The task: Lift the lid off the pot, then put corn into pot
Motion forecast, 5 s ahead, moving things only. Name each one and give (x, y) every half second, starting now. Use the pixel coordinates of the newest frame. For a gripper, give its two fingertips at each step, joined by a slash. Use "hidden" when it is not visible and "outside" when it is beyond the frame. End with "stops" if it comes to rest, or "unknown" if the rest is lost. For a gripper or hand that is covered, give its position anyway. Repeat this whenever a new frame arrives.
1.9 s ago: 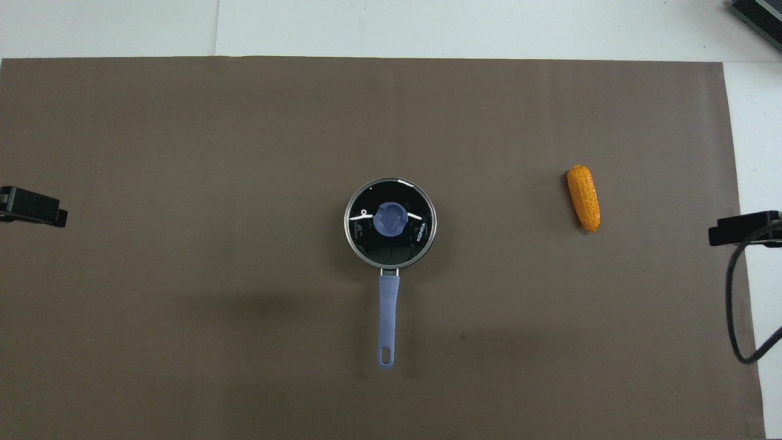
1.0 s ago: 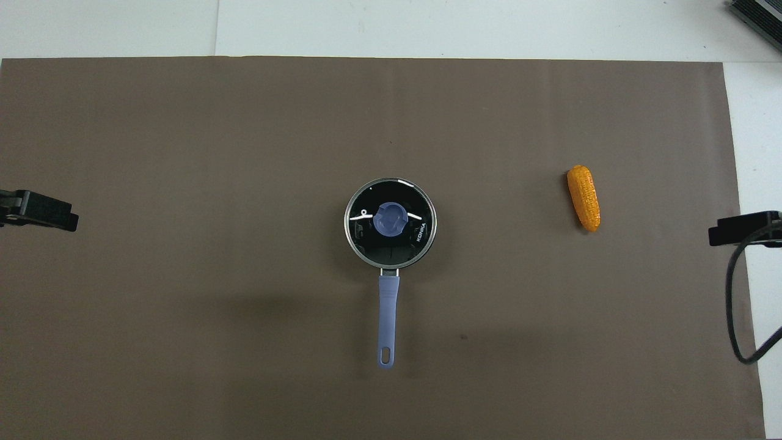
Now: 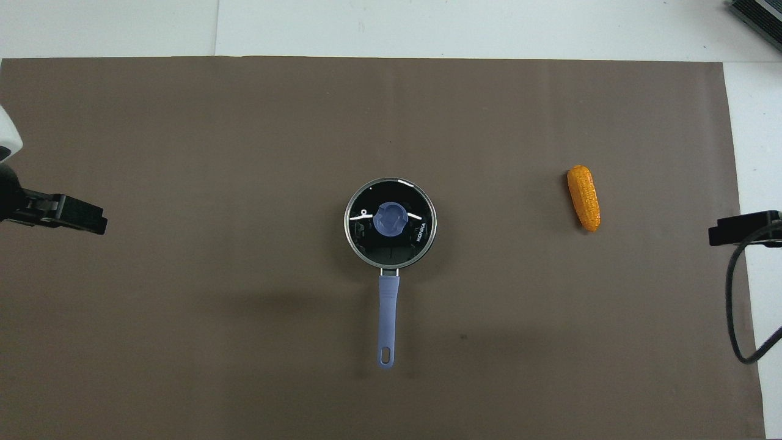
glass lid with blue knob: (390, 222) (390, 222) (390, 222) (390, 222) (390, 222) (390, 222) (390, 222) (390, 222) (357, 203) (295, 174) (232, 179)
robot's left gripper: (155, 223)/(95, 212) (234, 223)/(181, 210) (317, 232)/(266, 218) (390, 230)/(340, 220) (403, 216)/(355, 210) (414, 220)/(367, 215) (406, 223)/(374, 219) (395, 218)/(360, 215) (326, 173)/(288, 174) (249, 163)/(211, 164) (198, 199)/(163, 199)
robot's right gripper: outside/(715, 237) (767, 220)/(695, 222) (702, 178)/(639, 181) (649, 174)/(597, 177) (606, 162)/(562, 171) (594, 169)/(555, 181) (613, 181)/(576, 195) (604, 177)/(567, 192) (589, 183)/(575, 189) (596, 176)/(579, 180) (562, 183)/(543, 186)

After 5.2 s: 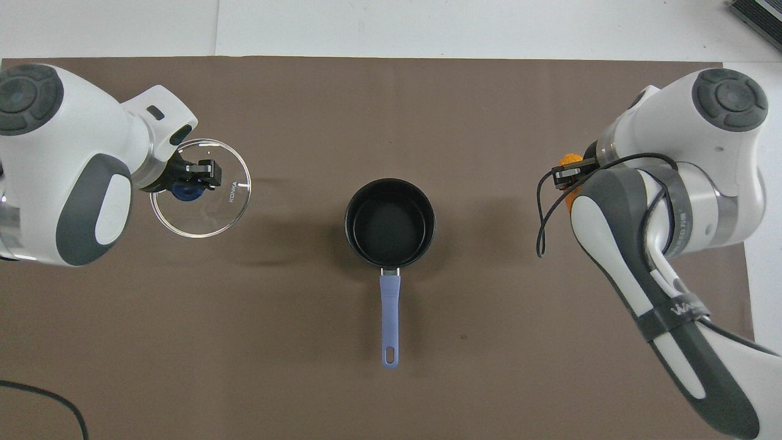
glass lid with blue knob: (200, 188) (125, 268) (141, 275) stops
yellow corn cob: (575, 189) (440, 224) (398, 227) (395, 228) (392, 230) stops
robot's left gripper: (173, 222)/(138, 221) (128, 266)/(96, 263) (138, 273)/(92, 268) (123, 251)/(73, 245) (141, 220)/(87, 217) (136, 208)/(76, 204) (114, 214)/(48, 210) (89, 222)/(19, 213) stops
robot's right gripper: (522, 193)/(502, 195) (450, 216)/(430, 218) (407, 217)/(388, 218) (406, 221)/(388, 222) (398, 220)/(380, 221) (396, 216)/(378, 216) (393, 217)/(376, 217) (407, 216)/(365, 215) (432, 193)/(385, 190) (519, 172)/(465, 167) (629, 177)/(567, 173)

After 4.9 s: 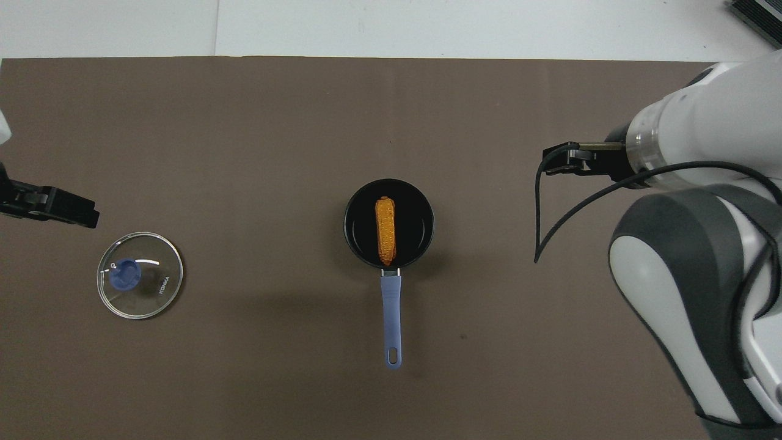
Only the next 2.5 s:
robot's right gripper: (609, 172)/(550, 167) (665, 182)/(599, 176) (722, 191)/(650, 182) (759, 214)/(684, 213) (753, 223)/(680, 226) (770, 224)/(698, 226)

